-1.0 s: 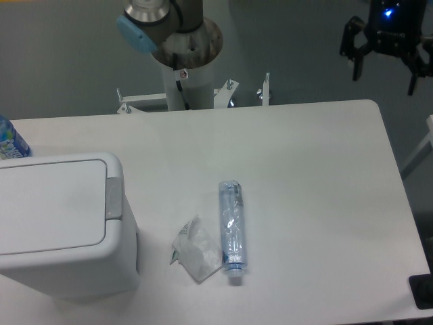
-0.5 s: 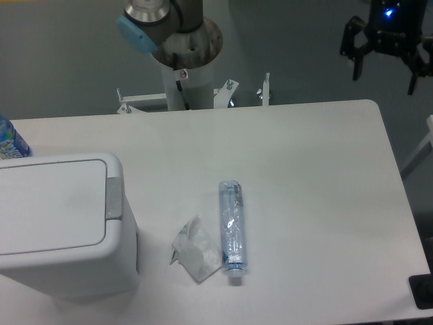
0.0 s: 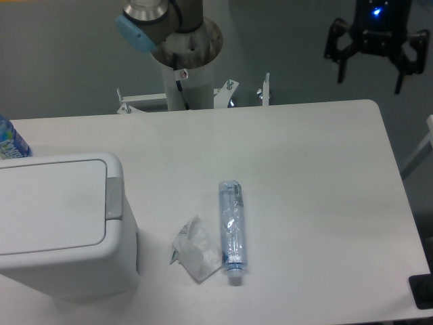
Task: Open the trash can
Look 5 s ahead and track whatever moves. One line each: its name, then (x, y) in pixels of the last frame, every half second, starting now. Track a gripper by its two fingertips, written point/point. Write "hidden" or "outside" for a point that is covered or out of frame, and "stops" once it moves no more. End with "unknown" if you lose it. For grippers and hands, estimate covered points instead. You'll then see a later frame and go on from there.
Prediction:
gripper: (399, 88)/(346, 79) (358, 115)/(302, 115) (351, 134)/(293, 141) (334, 146)/(278, 156) (303, 179)/(250, 187) (263, 191)/(210, 196) (236, 199)/(185, 204) (200, 198)/(148, 200) (185, 197)/(133, 198) (177, 198)/(125, 199) (176, 200)/(125, 200)

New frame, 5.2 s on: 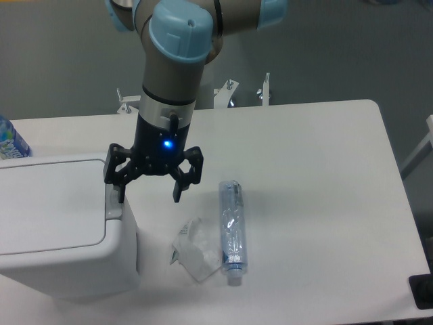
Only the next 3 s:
white trash can lid: (50, 207) (50, 207) (50, 207) (43, 199) hidden hidden hidden
gripper: (174, 199)/(123, 200) (172, 199)/(121, 199) (170, 200)/(119, 200) (170, 200)/(119, 200) (170, 201)/(119, 201) (179, 200)/(123, 200) (255, 181)/(200, 188)

